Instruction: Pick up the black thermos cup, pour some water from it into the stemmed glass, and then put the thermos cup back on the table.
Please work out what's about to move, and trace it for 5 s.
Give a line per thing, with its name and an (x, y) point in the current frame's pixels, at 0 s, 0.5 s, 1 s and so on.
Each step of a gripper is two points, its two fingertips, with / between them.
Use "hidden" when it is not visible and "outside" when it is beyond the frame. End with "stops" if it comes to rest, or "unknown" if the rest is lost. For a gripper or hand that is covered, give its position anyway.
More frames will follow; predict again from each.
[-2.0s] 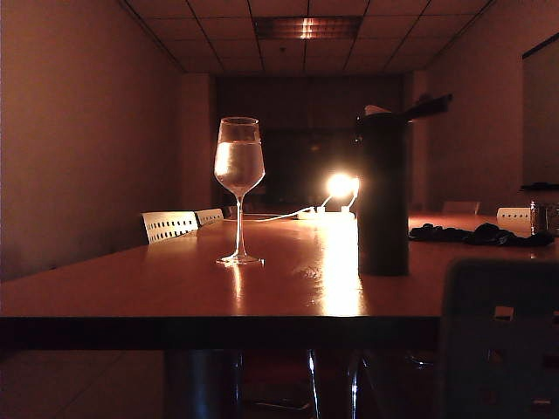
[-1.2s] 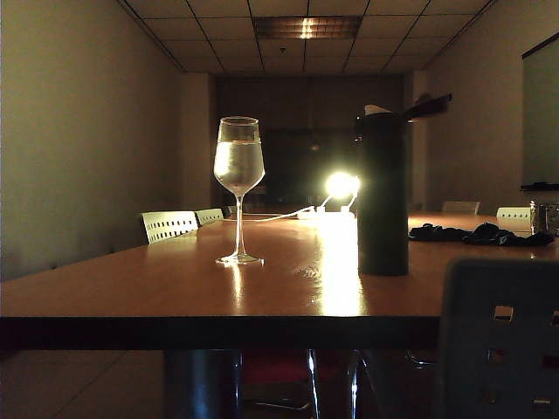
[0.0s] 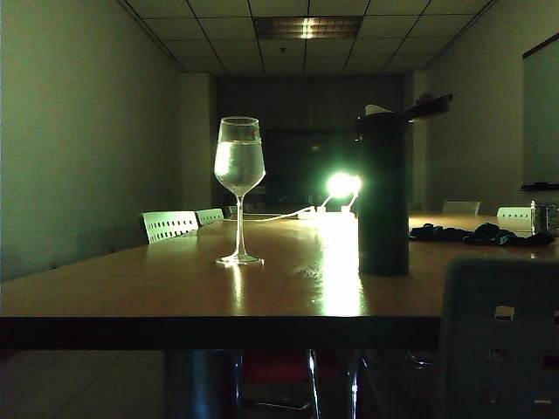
black thermos cup: (383, 190) (383, 190) (383, 190) (383, 190) (383, 190) (384, 190) (384, 177) (381, 133) (359, 58) (336, 93) (325, 108)
robot's left gripper: outside (109, 64)/(161, 30) (126, 96)/(177, 68) (127, 94)/(178, 70) (123, 98)/(175, 77) (121, 105)/(174, 84) (121, 105)/(174, 84) (111, 90)/(166, 71) (149, 83)/(199, 66) (168, 115)/(216, 103) (180, 121)/(226, 109)
robot's right gripper: outside (404, 17)/(460, 29) (366, 121)/(419, 127) (362, 170)/(413, 173) (361, 173)/(412, 174) (358, 169)/(409, 173) (364, 170)/(401, 174) (359, 119)/(395, 125) (334, 34)/(367, 37) (312, 80)/(341, 77) (297, 102)/(322, 90)

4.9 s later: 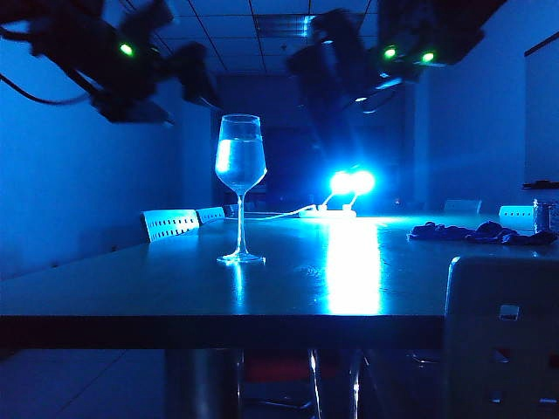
black thermos cup: (326, 108) (319, 108) (312, 108) (309, 104) (305, 100) (303, 101) (301, 100) (300, 94) (303, 88) stops
robot's left gripper: (176, 119)/(222, 106) (191, 126)/(237, 113) (193, 143)/(238, 131) (202, 133)/(246, 122) (202, 135)/(246, 125) (202, 138)/(246, 127) (202, 142)/(246, 131) (201, 144)/(246, 134) stops
robot's right gripper: (300, 100)/(326, 90) (288, 109)/(310, 91) (291, 114)/(307, 88) (289, 115)/(302, 86) (286, 111)/(296, 80) (285, 103)/(295, 71) (287, 124)/(291, 91) (287, 121)/(290, 87) (287, 106)/(290, 71) stops

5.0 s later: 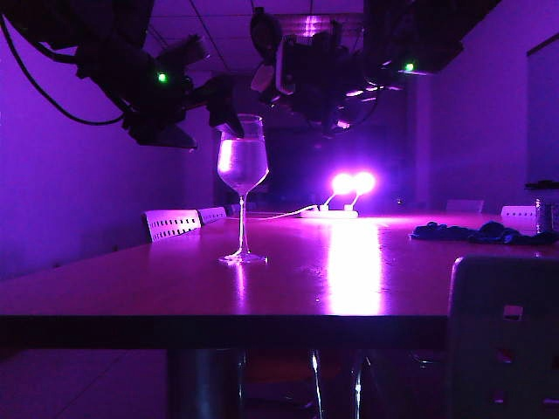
robot's left gripper: (201, 146)/(245, 136) (202, 143)/(246, 133) (204, 134)/(248, 123) (203, 141)/(247, 130) stops
robot's right gripper: (289, 109)/(293, 75) (287, 106)/(291, 71) (276, 111)/(278, 75) (282, 116)/(284, 81) (285, 112)/(287, 76) (286, 105)/(289, 69) (290, 112)/(291, 77) (288, 113)/(287, 78) stops

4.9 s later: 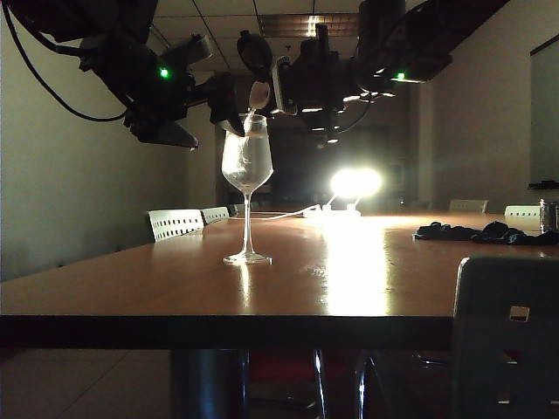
black thermos cup: (300, 88) (300, 88) (300, 88) (300, 87) (300, 87) (300, 86) (314, 79) (344, 93) (348, 74) (367, 5) (377, 45)
robot's left gripper: (202, 145)/(246, 134) (202, 145)/(246, 135) (202, 146)/(246, 135) (202, 146)/(246, 135) (202, 146)/(246, 135) (202, 147)/(246, 136) (201, 148)/(246, 137) (198, 127)/(242, 113) (194, 83)/(239, 63) (185, 18)/outside (182, 11)/outside
robot's right gripper: (287, 113)/(283, 77) (287, 112)/(283, 76) (286, 111)/(283, 76) (286, 111)/(282, 76) (286, 111)/(282, 75) (284, 109)/(285, 73) (291, 77)/(312, 53) (323, 92)/(354, 88) (325, 69)/(357, 69) outside (341, 25)/(380, 26)

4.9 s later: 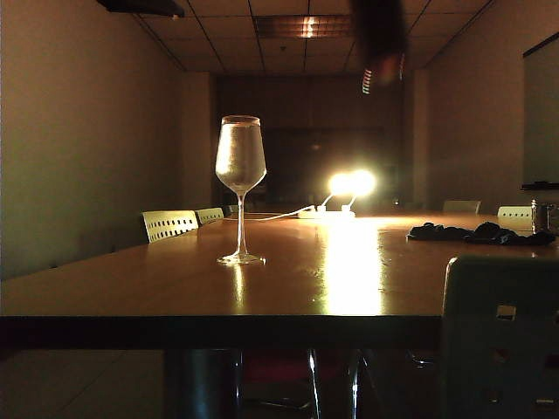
black thermos cup: (376, 19) (380, 124) (388, 177) (390, 193) stops
robot's left gripper: (181, 10)/outside (180, 24)/outside (183, 51)/(224, 20) (183, 53)/(224, 23) (183, 55)/(223, 26) outside outside outside outside outside outside
robot's right gripper: outside (351, 119)/(389, 117) (369, 156)/(407, 156) (370, 175)/(407, 175) (361, 176)/(415, 175) (376, 143)/(431, 143) outside outside outside outside outside

